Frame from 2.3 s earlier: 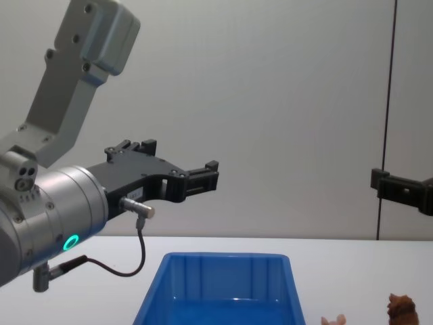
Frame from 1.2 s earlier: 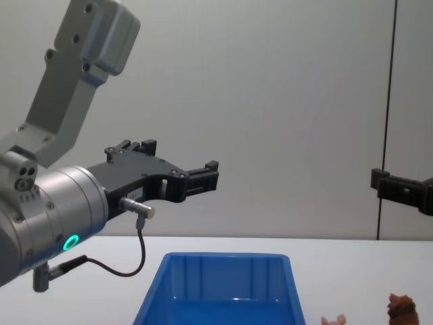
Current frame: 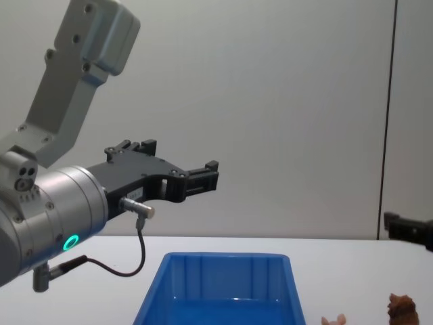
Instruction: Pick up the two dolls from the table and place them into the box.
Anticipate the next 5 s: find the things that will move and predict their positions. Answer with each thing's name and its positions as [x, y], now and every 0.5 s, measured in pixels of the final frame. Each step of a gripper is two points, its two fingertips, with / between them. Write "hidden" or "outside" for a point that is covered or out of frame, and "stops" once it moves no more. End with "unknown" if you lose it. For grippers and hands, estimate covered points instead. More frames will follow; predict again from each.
brown animal figurine: [403, 313] [403, 313] [403, 313] [403, 313] [403, 313] [406, 297] [409, 278] [340, 287] [270, 296] [201, 305] [198, 310]
robot's right gripper: [384, 221]/outside [381, 254]/outside [367, 280]/[426, 269] [356, 295]/[412, 284] [358, 307]/[399, 299] [370, 298]/[391, 294] [369, 245]/[390, 240] [330, 191]/[351, 186] [259, 191]/[279, 186] [212, 210]/[243, 200] [202, 220]/[253, 205]

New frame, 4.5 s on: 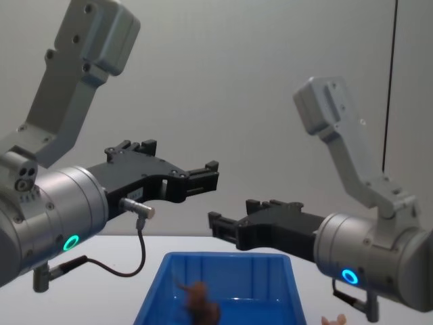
brown animal figurine: [201, 305] [198, 310] [196, 316] stops
pink pig figurine: [334, 322] [334, 322] [334, 322] [334, 322] [334, 322] [334, 322] [334, 322] [343, 318] [350, 302] [331, 256] [282, 249]
robot's right gripper: [212, 210]/[243, 200] [202, 220]/[253, 205] [242, 225]/[294, 212] [292, 243]/[345, 229] [318, 280]/[373, 264] outside/[379, 315] outside outside [337, 312]/[358, 305] [315, 254]/[335, 248] [266, 253]/[285, 246]

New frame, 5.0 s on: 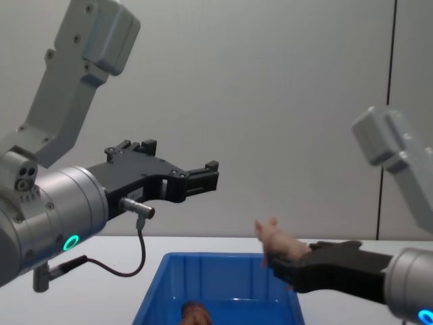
pink pig figurine: [282, 249] [238, 321] [246, 321] stops
robot's left gripper: [155, 155]/[211, 180] [155, 155]/[211, 180] [155, 155]/[211, 180] [155, 155]/[211, 180] [155, 155]/[211, 180] [152, 157]/[209, 181] [123, 177]/[181, 195] [85, 217]/[145, 231] [59, 261]/[118, 276] [28, 300]/[86, 314] [19, 315]/outside
robot's right gripper: [266, 253]/[285, 246] [222, 262]/[263, 248] [227, 240]/[278, 228] [278, 230]/[331, 222] [325, 233]/[381, 227] [342, 234]/[399, 229] [346, 234]/[404, 230] stops

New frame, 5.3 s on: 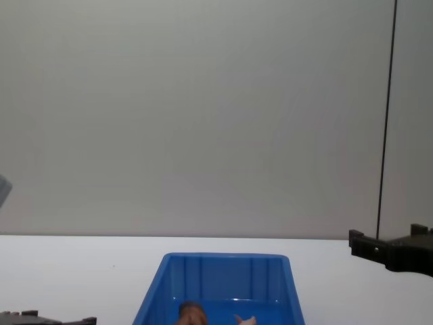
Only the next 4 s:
round blue toy: hidden hidden hidden hidden hidden [146, 224] [194, 238] [218, 323] hidden
robot's left gripper: [23, 319]/outside outside outside [60, 311]/[72, 313] [97, 244]/[103, 246] [145, 208]/[149, 209] [189, 201]/[205, 206] [214, 204]/[247, 216] [221, 205]/[260, 219]

